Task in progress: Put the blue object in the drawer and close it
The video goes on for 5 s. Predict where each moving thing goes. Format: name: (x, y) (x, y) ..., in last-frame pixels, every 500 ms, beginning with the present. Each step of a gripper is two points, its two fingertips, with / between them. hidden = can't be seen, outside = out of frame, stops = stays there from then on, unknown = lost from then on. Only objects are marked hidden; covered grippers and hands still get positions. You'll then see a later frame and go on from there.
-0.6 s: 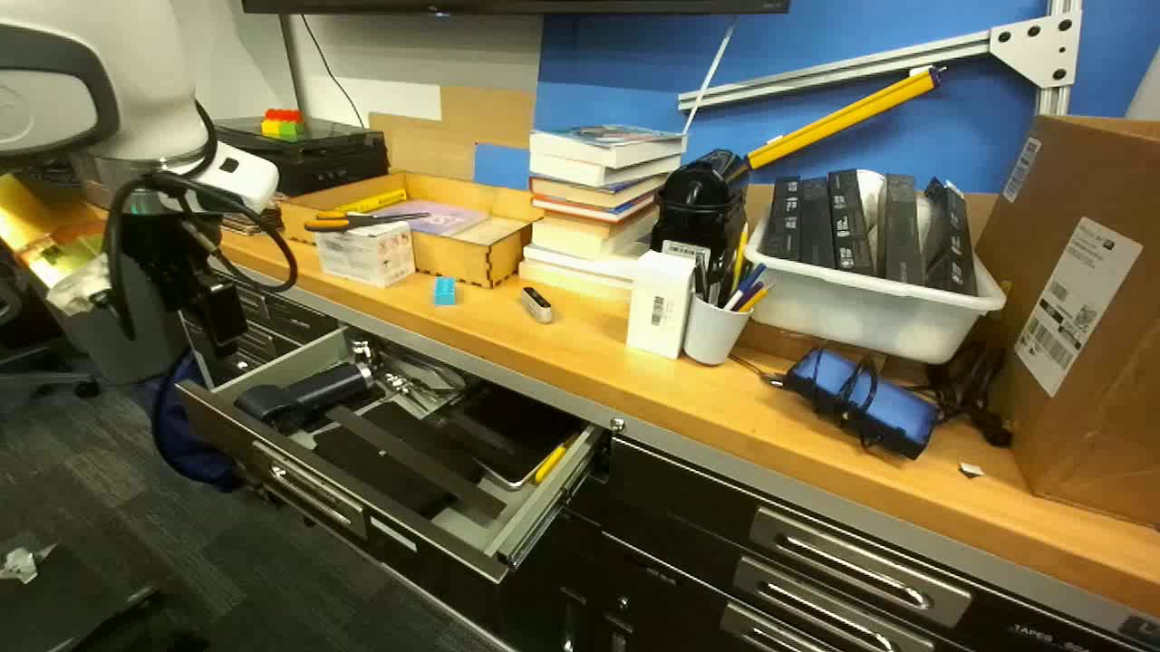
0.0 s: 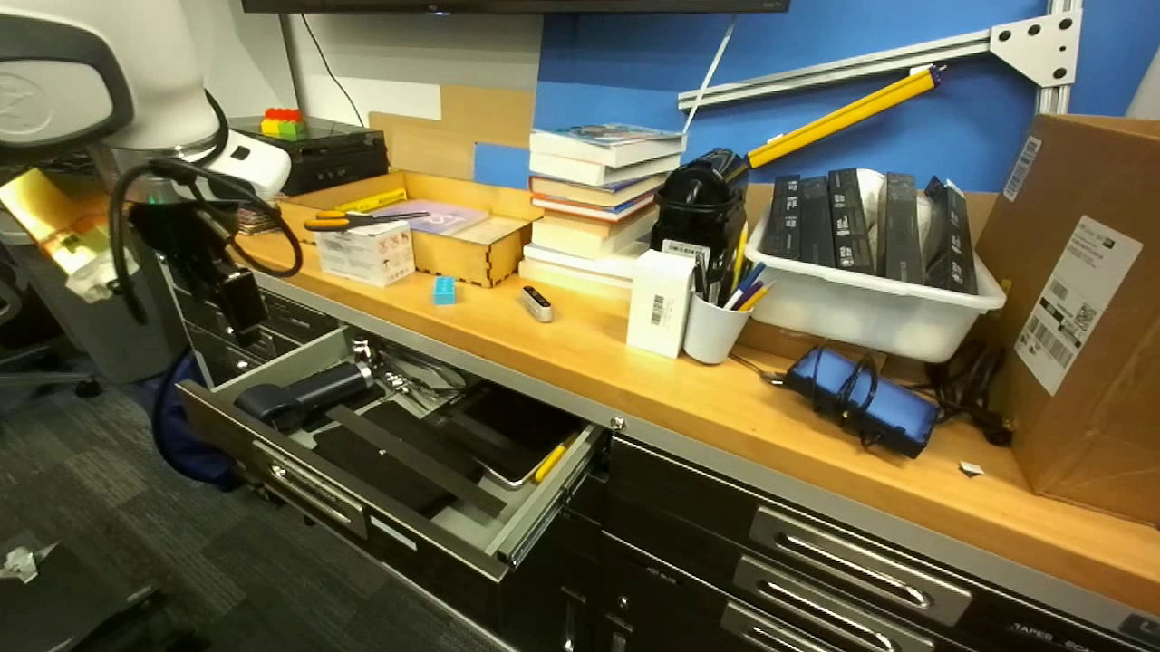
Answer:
blue toy brick: (444, 290) (444, 290) (444, 290) (444, 290) (446, 292) (409, 298) (346, 344) (341, 410) (341, 415) (341, 415) hidden
black drawer with metal handle: (393, 451) (393, 451) (393, 451) (393, 451) (393, 451) (393, 451) (393, 451) (393, 451) (393, 451) (393, 451) (417, 440)
gripper: (250, 341)/(208, 301) (386, 267)/(351, 247) (435, 267)/(404, 255) (447, 288)/(419, 276) (468, 294)/(445, 283) (441, 298)/(432, 291) (384, 349)/(378, 340) (391, 389)/(387, 362) (341, 420)/(340, 384) (263, 482)/(250, 444) (311, 513)/(299, 478)

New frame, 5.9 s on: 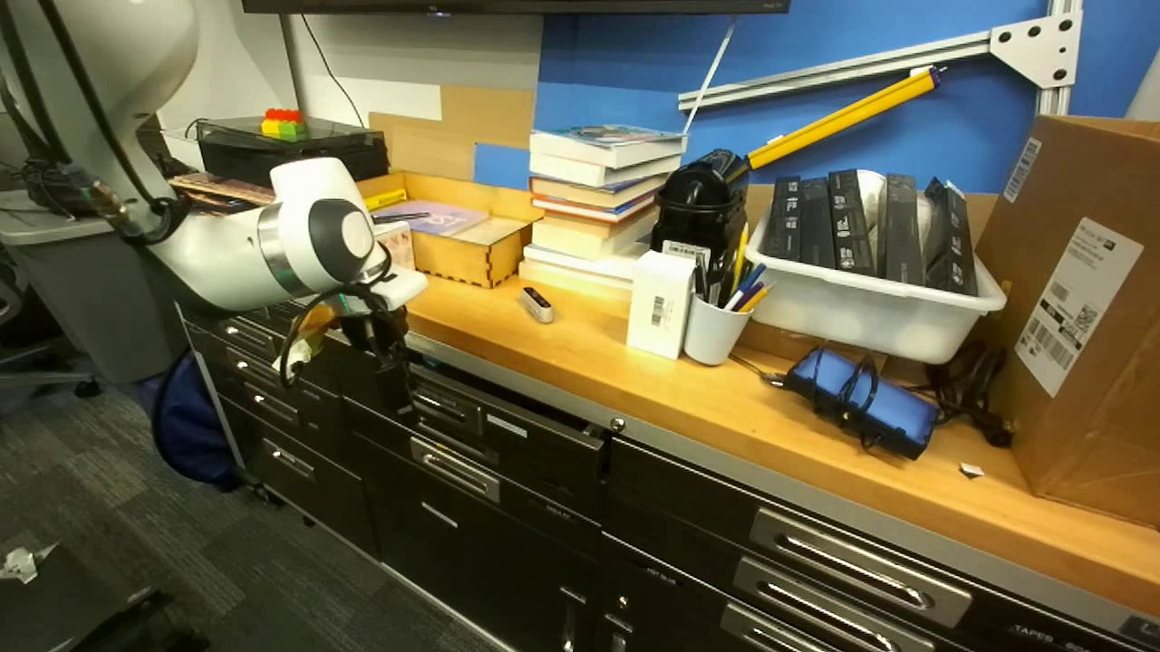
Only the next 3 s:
gripper: (413, 422)/(409, 392) (384, 391)/(377, 362) (372, 379)/(361, 353) (388, 378)/(371, 359) (402, 376)/(384, 362) (379, 370)/(363, 353) (286, 329)/(261, 309)

